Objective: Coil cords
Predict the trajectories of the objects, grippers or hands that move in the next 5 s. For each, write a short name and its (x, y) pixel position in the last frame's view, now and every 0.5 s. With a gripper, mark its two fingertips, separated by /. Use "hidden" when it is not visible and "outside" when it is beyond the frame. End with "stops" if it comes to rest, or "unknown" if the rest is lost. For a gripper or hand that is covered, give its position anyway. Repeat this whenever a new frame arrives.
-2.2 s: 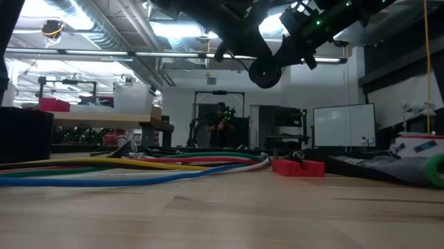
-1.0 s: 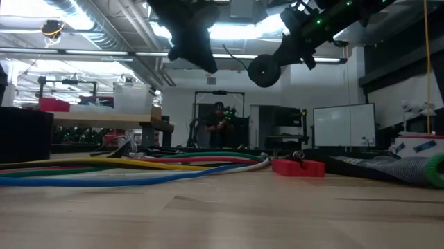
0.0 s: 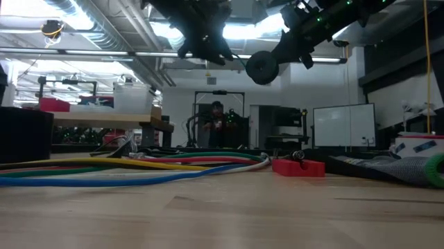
spool of green wire: (262, 67) (261, 65) (259, 62) (259, 62) (258, 61) (254, 58) (248, 53) (245, 54) (243, 50) (242, 46) (241, 44)
robot's left gripper: (224, 65)/(231, 62) (229, 58)/(235, 55) (232, 55)/(239, 51) (233, 54)/(238, 51) (238, 48)/(239, 47) (248, 32)/(248, 31) (255, 32)/(256, 32) (258, 33)/(258, 33) (259, 32)/(263, 27) (262, 30)/(265, 25) (262, 29)/(266, 24)
robot's right gripper: (266, 63)/(266, 63) (265, 61)/(265, 61) (263, 58)/(263, 58) (263, 58)/(263, 58) (263, 58)/(263, 58) (259, 48)/(259, 48) (253, 50)/(253, 50) (250, 52)/(250, 52) (250, 50)/(250, 50) (249, 43)/(249, 43) (248, 40)/(248, 40)

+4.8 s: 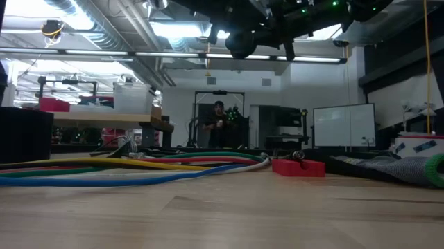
spool of green wire: (241, 44) (242, 47) (245, 50) (253, 62) (250, 86) (234, 99) (226, 123) (228, 132) (229, 141) (229, 147) (228, 150)
robot's left gripper: (263, 28)/(266, 22) (256, 42)/(259, 37) (205, 47)/(206, 46) (162, 51)/(162, 51) (152, 65)/(152, 65) (151, 54)/(151, 54) (153, 48)/(153, 48) stops
robot's right gripper: (248, 40)/(248, 40) (248, 43)/(248, 43) (249, 48)/(249, 48) (256, 57)/(256, 57) (252, 84)/(252, 84) (234, 97)/(234, 97) (228, 120)/(228, 120) (236, 144)/(236, 144) (235, 146)/(237, 151) (239, 153)/(246, 160) (242, 155)/(249, 162)

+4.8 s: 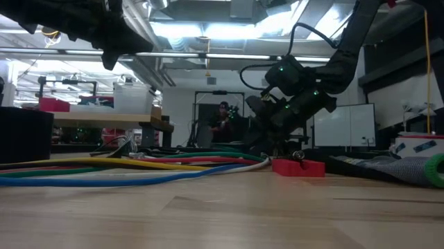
robot's left gripper: (153, 49)/(153, 49) (147, 31)/(147, 31) (116, 10)/(116, 10) (99, 29)/(99, 29) (113, 52)/(113, 51) (111, 38)/(110, 38) (111, 39)/(110, 39) (110, 50)/(110, 50) stops
robot's right gripper: (242, 156)/(249, 163) (246, 130)/(249, 141) (250, 50)/(249, 64) (278, 4)/(276, 18) (305, 17)/(303, 30) (315, 44)/(312, 56) (319, 77)/(319, 86) (327, 116)/(329, 121) (334, 131)/(336, 135) (334, 126)/(335, 131) (332, 87)/(332, 95)

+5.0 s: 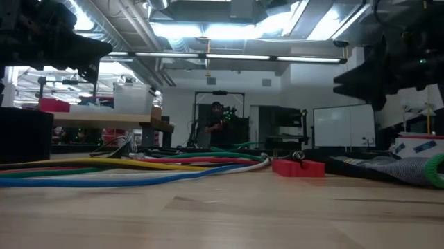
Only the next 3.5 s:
robot's right gripper: (332, 87)/(332, 95) (336, 70)/(335, 79) (339, 59)/(338, 69) (341, 54)/(339, 65) stops

